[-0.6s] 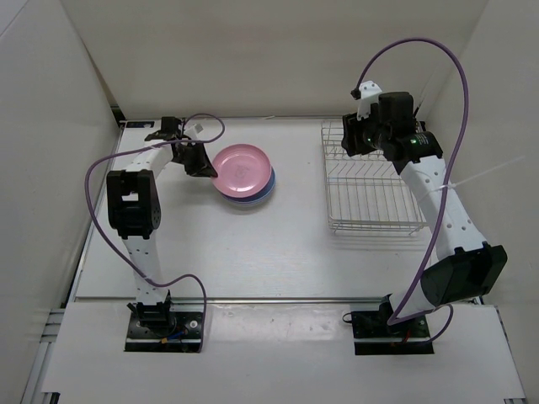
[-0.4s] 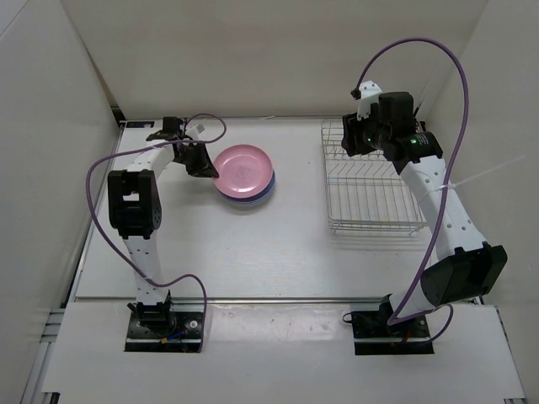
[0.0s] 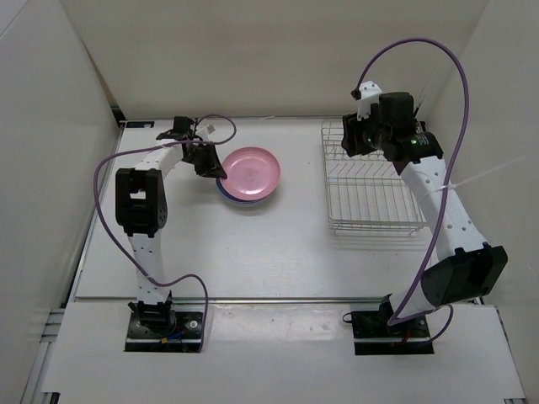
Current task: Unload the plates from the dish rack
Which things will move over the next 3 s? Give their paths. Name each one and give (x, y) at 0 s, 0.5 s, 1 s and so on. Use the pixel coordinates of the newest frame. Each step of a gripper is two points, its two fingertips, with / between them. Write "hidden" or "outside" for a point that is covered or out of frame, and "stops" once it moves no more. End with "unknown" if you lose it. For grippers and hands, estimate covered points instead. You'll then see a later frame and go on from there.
robot's left gripper: (225, 177)/(226, 176) (222, 177)/(223, 177) (220, 177)/(225, 175) (211, 175)/(230, 168) (207, 171)/(227, 165) (142, 162)/(165, 155) (123, 197)/(149, 190)
robot's right gripper: (342, 144)/(356, 139) (342, 145)/(355, 140) (342, 145)/(355, 140) (341, 145)/(354, 140) (342, 145)/(355, 140) (389, 144)/(419, 146) (412, 170)/(442, 177)

